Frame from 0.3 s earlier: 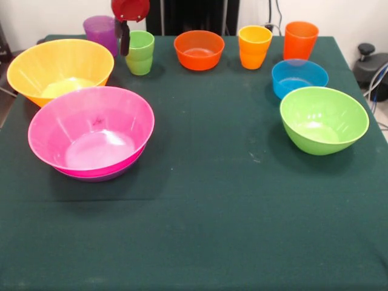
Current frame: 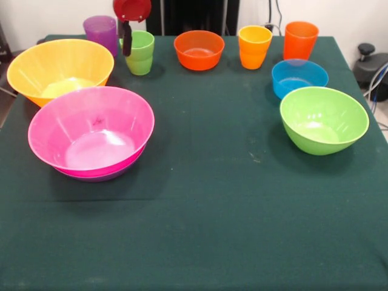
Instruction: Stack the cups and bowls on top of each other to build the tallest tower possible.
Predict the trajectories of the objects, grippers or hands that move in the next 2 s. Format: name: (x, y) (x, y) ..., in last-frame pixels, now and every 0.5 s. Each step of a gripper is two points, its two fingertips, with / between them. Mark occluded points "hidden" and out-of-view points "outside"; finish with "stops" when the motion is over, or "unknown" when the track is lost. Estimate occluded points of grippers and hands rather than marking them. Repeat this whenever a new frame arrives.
robot gripper: (127, 56)/(121, 38) (155, 58)/(149, 41) (163, 68)/(158, 51) (165, 73)/(160, 57) (156, 72)/(152, 55)

